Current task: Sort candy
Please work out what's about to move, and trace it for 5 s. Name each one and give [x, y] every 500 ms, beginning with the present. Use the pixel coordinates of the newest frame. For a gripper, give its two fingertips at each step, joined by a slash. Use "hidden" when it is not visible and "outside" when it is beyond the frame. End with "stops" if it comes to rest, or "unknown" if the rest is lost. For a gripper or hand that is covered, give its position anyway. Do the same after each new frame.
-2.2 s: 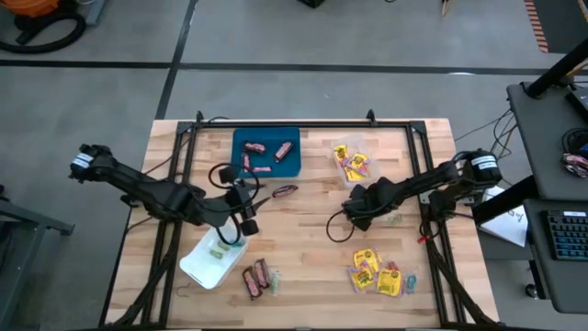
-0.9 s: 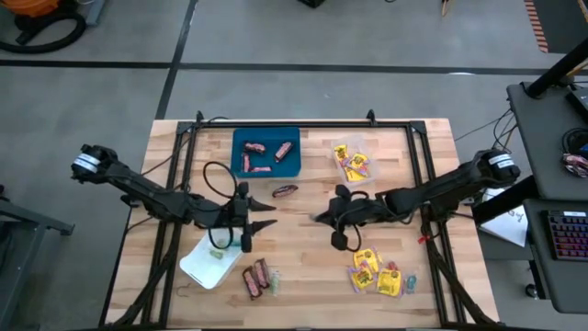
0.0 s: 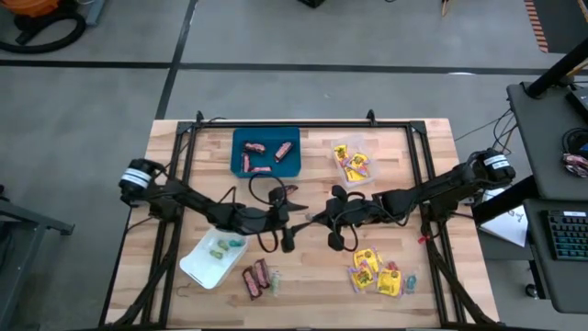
blue-green wrapped hard candy: [310, 217] [310, 217] [304, 214] [276, 213] [241, 225] hidden hidden hidden hidden [215, 246] [215, 246]
robot's left gripper: [308, 208]/[312, 222] [311, 211]/[312, 219] [310, 214]/[311, 214] [279, 208]/[279, 208] [241, 222]/[241, 222] [218, 242]/[218, 243] [217, 243]/[218, 246] [215, 242]/[218, 251] [254, 207]/[255, 217] [282, 196]/[284, 206] [282, 193]/[285, 207]

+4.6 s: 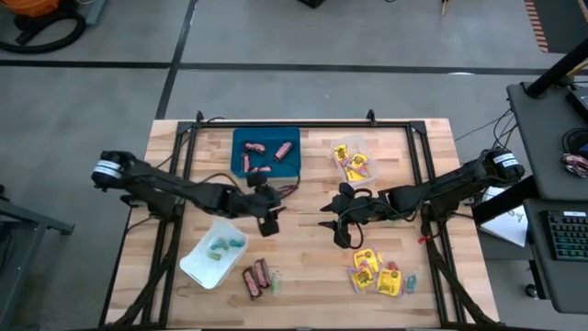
brown wrapped chocolate bar: [285, 191] [285, 191] [285, 191] [285, 191] [285, 190] [285, 188] [286, 186] [274, 163] [266, 150] [262, 156] hidden
robot's left gripper: [283, 195]/[286, 206] [281, 192]/[285, 206] [279, 188]/[283, 201] [278, 188]/[282, 200] [278, 186]/[281, 195] [279, 191]/[280, 192] [279, 190]/[279, 191] [266, 159]/[266, 161] [259, 148]/[259, 149] [259, 146]/[259, 152] [265, 159]/[266, 166]
robot's right gripper: [319, 223]/[320, 212] [319, 223]/[320, 212] [319, 223]/[320, 212] [319, 223]/[320, 212] [319, 223]/[320, 212] [319, 223]/[321, 212] [320, 224]/[321, 212] [320, 225]/[322, 214] [321, 229]/[323, 218] [321, 230]/[323, 219] [327, 232]/[330, 223]

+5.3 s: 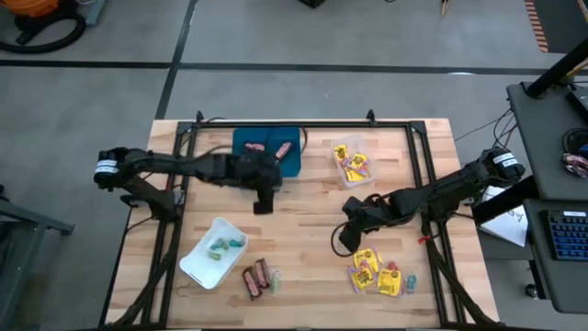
green wrapped hard candy: hidden hidden hidden hidden hidden hidden [327, 227] [316, 229] [313, 229] [313, 229] [300, 226]
robot's left gripper: [278, 181]/[278, 189] [279, 200]/[279, 207] [279, 203]/[279, 211] [279, 204]/[279, 211] [287, 205]/[287, 213] [295, 215]/[295, 223] [302, 221]/[301, 229] [302, 219]/[301, 227] [313, 225]/[312, 233] [314, 229]/[314, 232] [300, 227]/[300, 227]
robot's right gripper: [341, 234]/[347, 226] [392, 221]/[401, 214] [393, 224]/[399, 214] [391, 228]/[394, 218] [387, 224]/[387, 223] [359, 227]/[359, 227] [322, 229]/[322, 228] [310, 230]/[310, 230] [310, 230]/[310, 230] [311, 231]/[310, 230] [311, 231]/[310, 221]

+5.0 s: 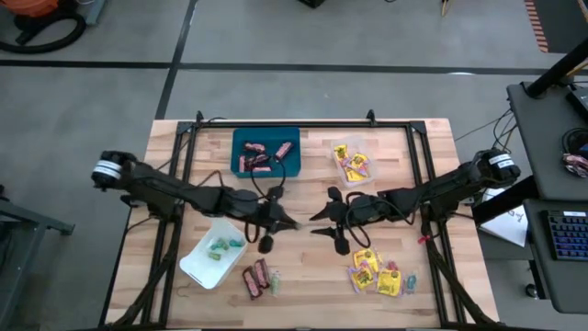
green wrapped hard candy: [300, 226] hidden hidden hidden hidden [217, 236] stops
robot's left gripper: [300, 227]/[300, 227] [231, 226]/[231, 226] [214, 233]/[215, 233] [214, 232]/[216, 237] [233, 226]/[234, 231] [261, 226]/[261, 233] [262, 215]/[262, 222] stops
robot's right gripper: [311, 231]/[310, 221] [311, 232]/[311, 219] [312, 232]/[311, 219] [319, 226]/[320, 215] [339, 240]/[340, 230] [374, 246]/[380, 237] [372, 254]/[379, 246] [369, 255]/[375, 247] [369, 246]/[369, 246] [364, 237]/[364, 237] [362, 246]/[367, 241]

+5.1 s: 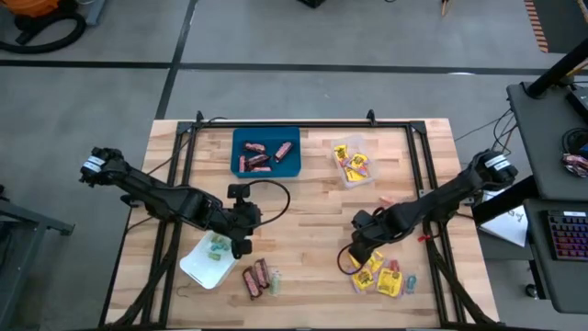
yellow candy packet: [358, 256] [358, 256] hidden [353, 245] [352, 201] [351, 158] hidden hidden hidden hidden hidden
robot's left gripper: [261, 215]/[262, 222] [261, 215]/[262, 222] [261, 215]/[262, 222] [261, 215]/[262, 222] [261, 214]/[262, 220] [261, 213]/[262, 220] [261, 213]/[262, 220] [262, 213]/[263, 220] [264, 224]/[264, 231] [262, 244]/[261, 251] [266, 252]/[262, 266]
robot's right gripper: [360, 247]/[366, 241] [358, 252]/[368, 242] [358, 246]/[361, 243] [355, 238]/[355, 238] [348, 204]/[348, 204] [361, 148]/[361, 148] [367, 142]/[367, 142] [360, 146]/[365, 144] [357, 148]/[363, 145] [350, 166]/[355, 161] [346, 179]/[351, 173]

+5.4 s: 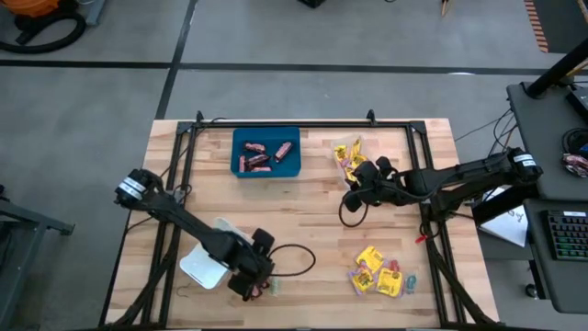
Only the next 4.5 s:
brown wrapped chocolate bar: [262, 273] hidden hidden hidden hidden [260, 142] [262, 145] [266, 149] stops
robot's left gripper: [266, 259]/[259, 273] [266, 263]/[258, 273] [263, 267]/[262, 269] [269, 245]/[268, 247] [265, 170]/[265, 172] [258, 144]/[259, 146] [259, 146]/[260, 148] [260, 146]/[262, 152] [276, 165]/[277, 171] [279, 186]/[279, 194]
robot's right gripper: [346, 179]/[351, 174] [346, 180]/[351, 175] [346, 180]/[351, 175] [346, 180]/[351, 175] [347, 180]/[351, 176] [347, 180]/[351, 176] [347, 180]/[352, 176] [347, 181]/[352, 176] [354, 191]/[359, 186] [376, 204]/[381, 200]

